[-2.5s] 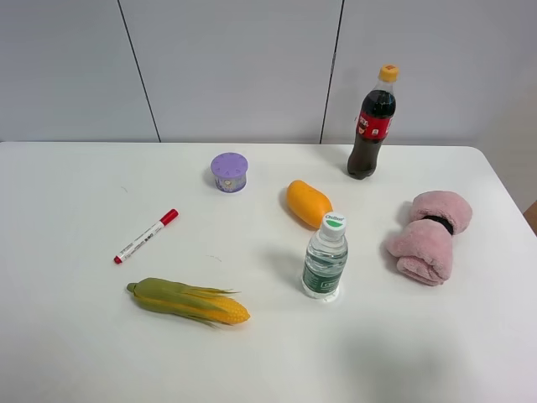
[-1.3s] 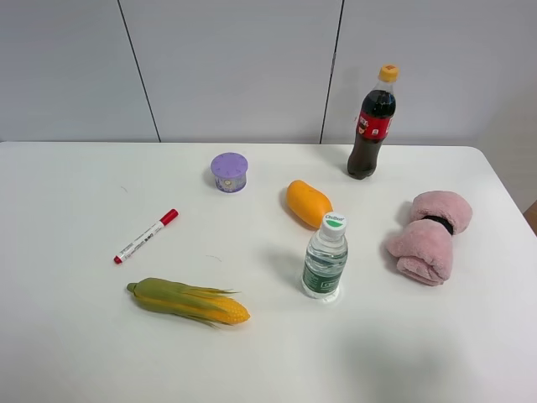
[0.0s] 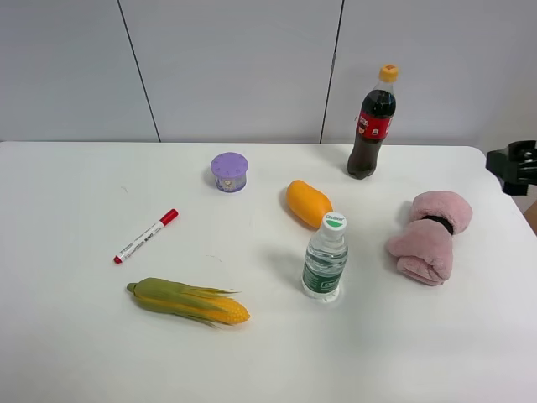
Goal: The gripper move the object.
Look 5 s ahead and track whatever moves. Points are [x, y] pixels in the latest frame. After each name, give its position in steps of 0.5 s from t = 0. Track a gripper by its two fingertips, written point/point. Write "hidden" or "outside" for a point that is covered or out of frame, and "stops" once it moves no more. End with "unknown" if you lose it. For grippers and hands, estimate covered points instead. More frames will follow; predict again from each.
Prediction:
cola bottle with yellow cap: [373, 127] [373, 127] [373, 127] [373, 127] [373, 127] [373, 127] [373, 127] [372, 127] [371, 126] [380, 101] [345, 61]
black robot gripper: [487, 158]/[527, 156] [409, 140]/[453, 140] [394, 127]/[440, 133] [378, 130]/[422, 134] [363, 129]/[407, 133] [354, 123]/[398, 126] [347, 119]/[392, 122] [342, 119]/[387, 120] [349, 117]/[383, 119] [358, 93]/[391, 95] [318, 57]/[355, 54]

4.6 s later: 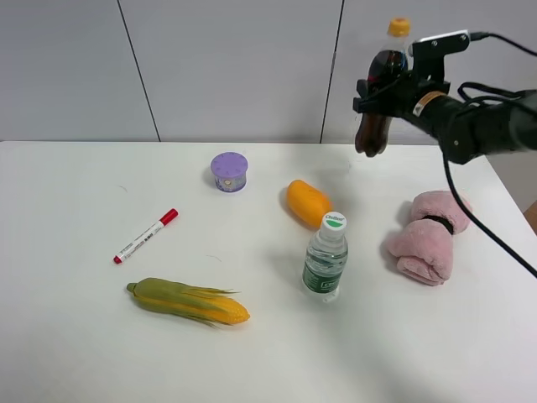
cola bottle with yellow cap: [383, 92] [335, 54] [250, 69] [202, 115] [175, 150] [171, 174] [171, 185] [171, 190] [170, 191] [173, 191] [175, 192]
black robot gripper: [360, 86]/[394, 87] [307, 49]/[345, 45] [220, 65]/[258, 55] [171, 115]/[208, 101] [144, 153]/[180, 135] [141, 177]/[176, 159] [142, 187]/[176, 170] [142, 193]/[177, 175] [139, 193]/[176, 175] [131, 193]/[181, 169] [125, 196]/[181, 168]

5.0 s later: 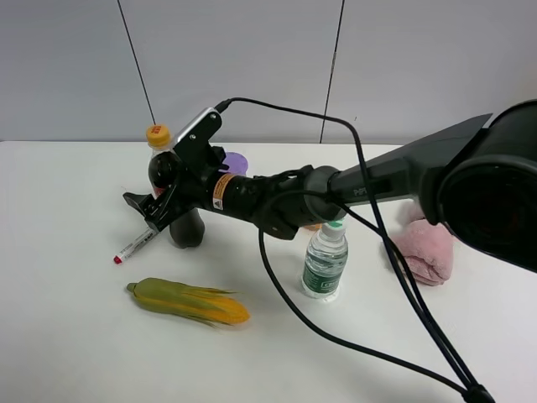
black robot gripper: [125, 196]/[181, 168] [123, 116]/[181, 95] [146, 56]/[202, 40] [275, 97]/[316, 79] [407, 136]/[441, 118] [475, 146]/[509, 128] outside outside outside outside outside

